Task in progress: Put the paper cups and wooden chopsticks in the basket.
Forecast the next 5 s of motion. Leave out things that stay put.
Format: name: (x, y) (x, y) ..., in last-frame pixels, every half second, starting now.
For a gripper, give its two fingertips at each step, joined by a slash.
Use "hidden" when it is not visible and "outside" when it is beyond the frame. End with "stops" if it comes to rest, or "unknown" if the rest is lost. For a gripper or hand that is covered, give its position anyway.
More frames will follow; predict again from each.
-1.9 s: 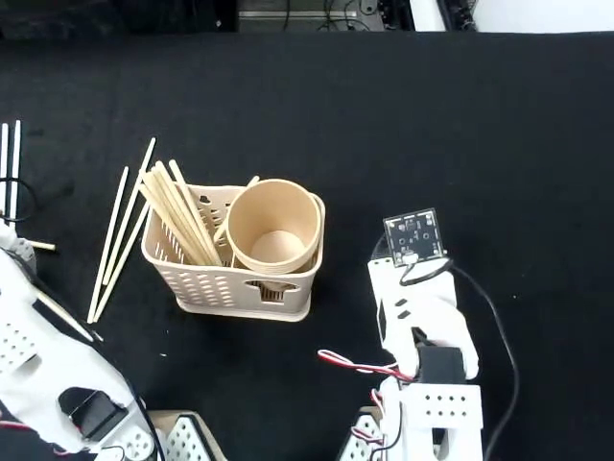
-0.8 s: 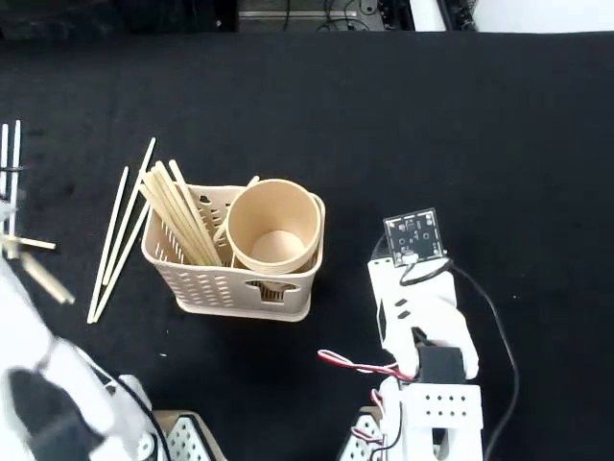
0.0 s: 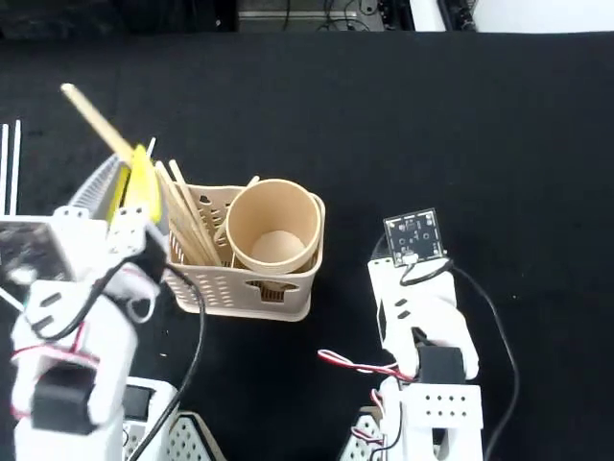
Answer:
wooden chopstick: (123, 151) (184, 219) stops
wooden chopstick: (121, 152) (175, 252) (175, 255) (175, 258) stops
wooden chopstick: hidden hidden hidden hidden (3, 239) hidden (4, 271) hidden hidden hidden hidden
left gripper: (121, 154)/(140, 146) (121, 188)/(169, 180) (74, 208)/(105, 193) (28, 228)/(42, 207) (0, 240)/(4, 220) (0, 243)/(5, 230) (0, 259)/(8, 250) (5, 282)/(17, 274) (14, 305)/(30, 295) (22, 327)/(43, 317) (35, 341)/(55, 331)

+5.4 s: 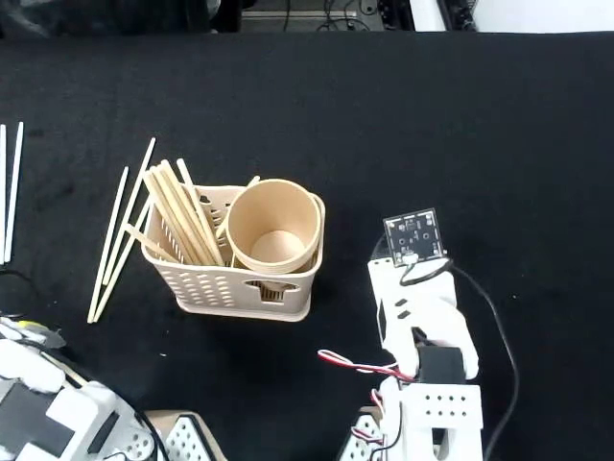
wooden chopstick: (40, 352) hidden hidden hidden hidden hidden (14, 346) hidden hidden hidden hidden
left gripper: (46, 352)/(63, 342) (31, 346)/(45, 335) (15, 341)/(26, 328) (0, 336)/(8, 322) (0, 343)/(6, 329) outside outside outside outside outside outside

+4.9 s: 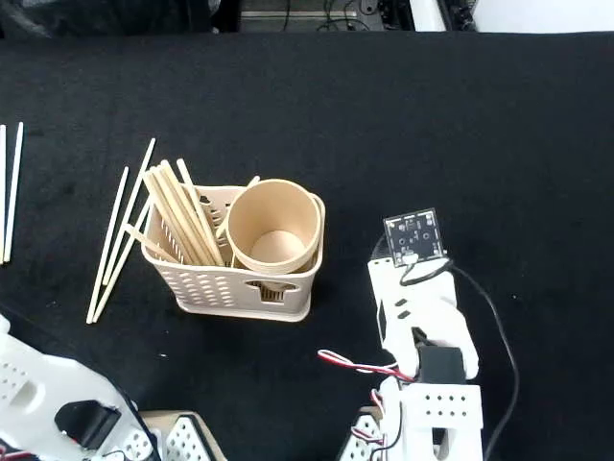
wooden chopstick: hidden hidden (27, 341) hidden hidden (40, 147) (104, 169) (160, 232) (171, 245) stops
left gripper: outside outside outside outside outside (0, 123)/(0, 115) (38, 140)/(70, 123) (43, 188)/(100, 165) outside outside outside

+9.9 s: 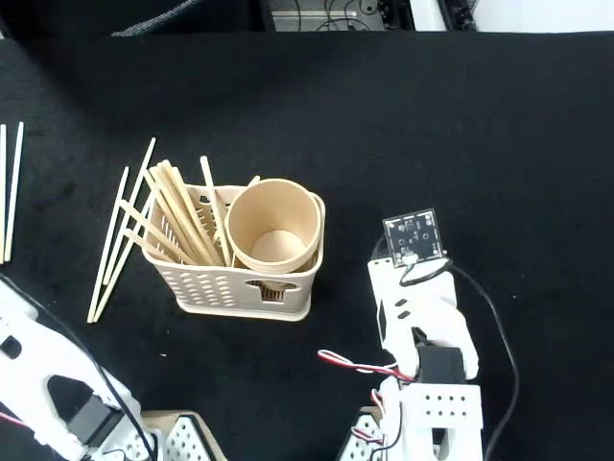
wooden chopstick: hidden hidden hidden hidden hidden (79, 184) (146, 184) (171, 219) (177, 238) stops
left gripper: outside outside outside outside outside (72, 193)/(95, 183) (132, 189)/(158, 181) (92, 214)/(142, 200) (0, 264)/(0, 240) (0, 235)/(4, 213) (0, 217)/(8, 199)

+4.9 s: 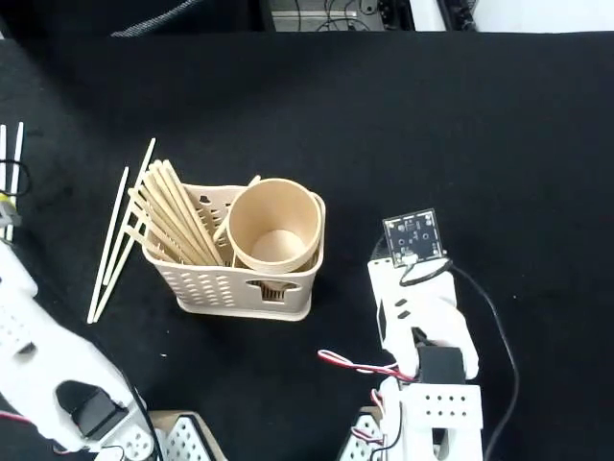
wooden chopstick: (14, 191) (3, 192) (3, 192) (8, 184) (8, 179) stops
wooden chopstick: (2, 192) hidden hidden (3, 197) hidden hidden (57, 177) (138, 155) (168, 200) (186, 227) (186, 227)
wooden chopstick: hidden hidden hidden hidden hidden hidden (50, 175) (129, 152) (161, 202) (180, 231) (180, 231)
left gripper: (0, 221)/(10, 200) (0, 203)/(3, 195) (0, 204)/(3, 197) (0, 218)/(7, 210) (0, 211)/(3, 203) (6, 204)/(13, 196) (56, 200)/(75, 193) (131, 193)/(156, 188) (103, 212)/(144, 208) (51, 232)/(89, 221) (0, 245)/(17, 224)

